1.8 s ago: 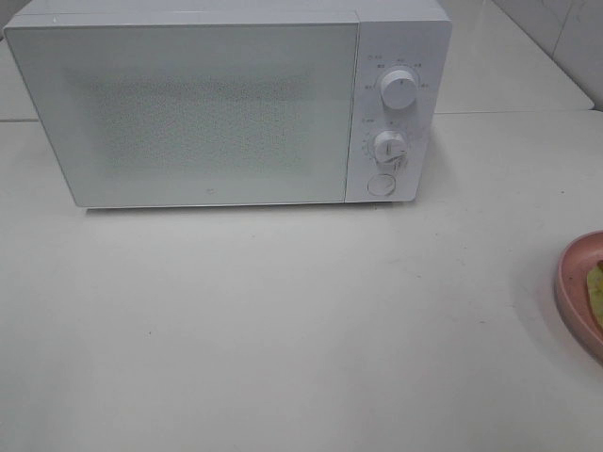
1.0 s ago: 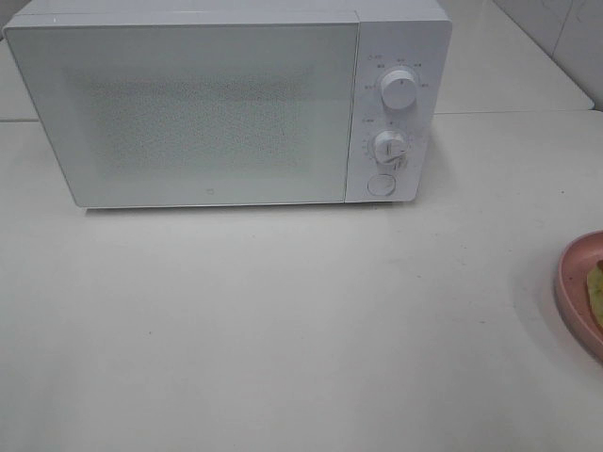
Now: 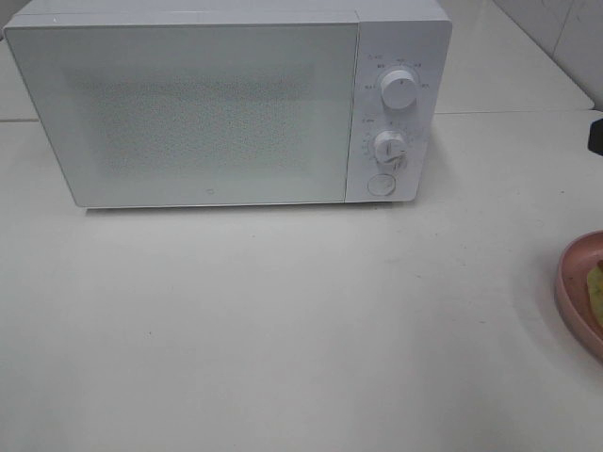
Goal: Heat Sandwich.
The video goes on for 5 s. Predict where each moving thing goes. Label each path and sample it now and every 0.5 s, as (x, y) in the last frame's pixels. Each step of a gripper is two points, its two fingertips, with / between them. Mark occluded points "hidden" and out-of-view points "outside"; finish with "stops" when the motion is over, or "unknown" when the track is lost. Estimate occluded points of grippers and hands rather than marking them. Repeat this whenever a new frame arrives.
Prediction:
black robot gripper: outside outside outside (425, 155)/(432, 154) (414, 167)/(421, 166) (407, 180)/(414, 180) (418, 199)/(420, 204) (420, 214)/(421, 222) (413, 210)/(414, 219) (393, 198)/(394, 206) (382, 190)/(383, 197)

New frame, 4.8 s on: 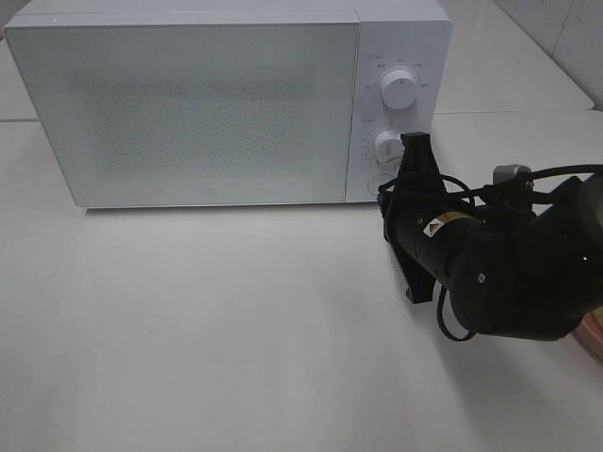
white microwave door: (193, 115) (193, 115) (193, 115) (193, 117) (191, 128) (169, 157) (123, 200) (102, 215) stops
black robot gripper: (382, 191)/(383, 199) (380, 187)/(381, 193) (375, 180)/(376, 187) (379, 179)/(380, 185) (379, 178)/(380, 185) (379, 178)/(380, 185) (379, 178)/(380, 184) (378, 178)/(379, 185) (388, 183)/(389, 190) (390, 202)/(393, 208) (414, 219)/(420, 225)

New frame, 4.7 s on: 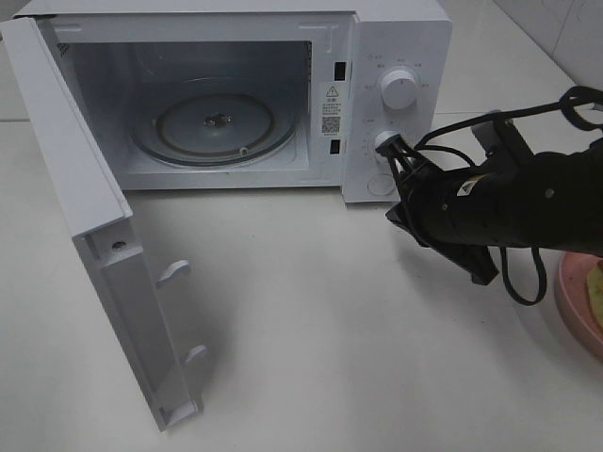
black robot gripper: (387, 213)/(392, 218) (432, 223)/(438, 229) (476, 234)/(485, 240) (520, 245)/(531, 251) (537, 263)/(590, 239) (548, 293)/(598, 274) (543, 321)/(599, 300) (527, 337)/(598, 318) (525, 344)/(597, 327) (555, 337)/(589, 325) (571, 332)/(585, 323)

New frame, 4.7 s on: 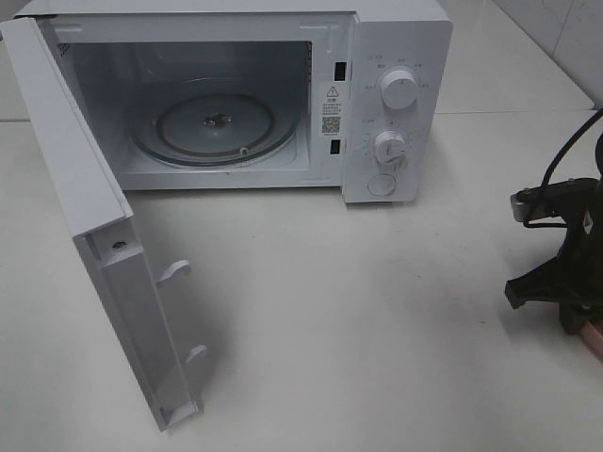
pink plate: (592, 294) (594, 293) (596, 291) (599, 286) hidden hidden (595, 234) (566, 229) (513, 228) (470, 220) (435, 215)
sandwich: hidden hidden hidden hidden hidden hidden hidden (579, 216) (528, 210) (485, 202) (445, 198)
black robot gripper: (570, 332)/(584, 323) (572, 332)/(585, 323) (575, 333)/(588, 323) (584, 334)/(596, 323) (590, 320)/(599, 310) (593, 302)/(599, 290) (592, 289)/(595, 275) (570, 296)/(573, 280) (538, 302)/(540, 284) (503, 294)/(505, 275) (481, 288)/(481, 269)

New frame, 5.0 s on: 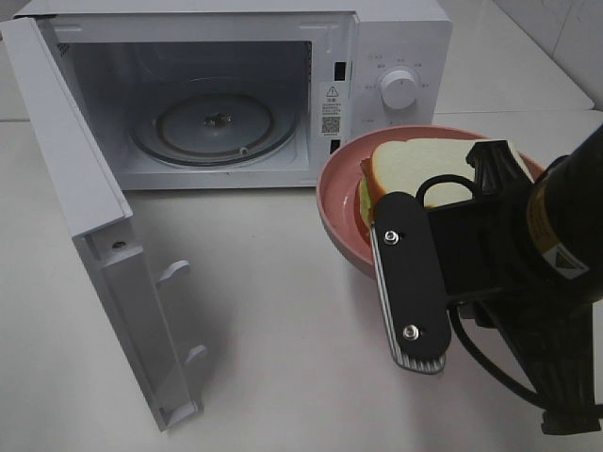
pink plate: (435, 215) (408, 220) (380, 226) (359, 216) (349, 220) (349, 223) (303, 218) (252, 195) (230, 176) (208, 158) (187, 139)
sandwich: (445, 198) (412, 202) (379, 207) (357, 198) (347, 201) (348, 204) (307, 201) (258, 180) (237, 163) (217, 146) (196, 129)
black robot gripper: (481, 288)/(481, 269) (462, 288)/(462, 269) (443, 288)/(443, 269) (431, 272)/(429, 255) (432, 268)/(429, 251) (434, 266)/(432, 250) (373, 256)/(371, 241) (307, 230)/(305, 217) (280, 210)/(278, 197) (252, 190)/(251, 178) (224, 170)/(224, 159)

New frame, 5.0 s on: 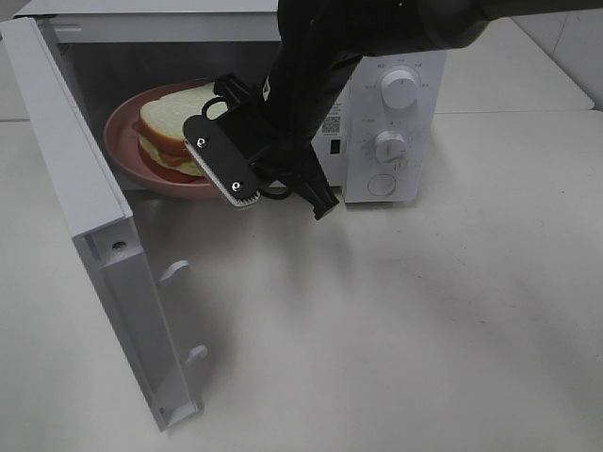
pink plate: (187, 139) (189, 127) (192, 115) (196, 107) (205, 118) stops
sandwich: (196, 129) (198, 115) (200, 101) (203, 93) (212, 103) (215, 108) stops
black robot gripper: (224, 170)/(224, 159) (224, 157)/(224, 146) (224, 144)/(224, 133) (225, 134)/(225, 123) (230, 140)/(229, 129) (232, 149)/(225, 115) (233, 155)/(225, 99) (231, 154)/(229, 89) (237, 167)/(239, 93) (264, 192)/(268, 110) (316, 219)/(337, 159)

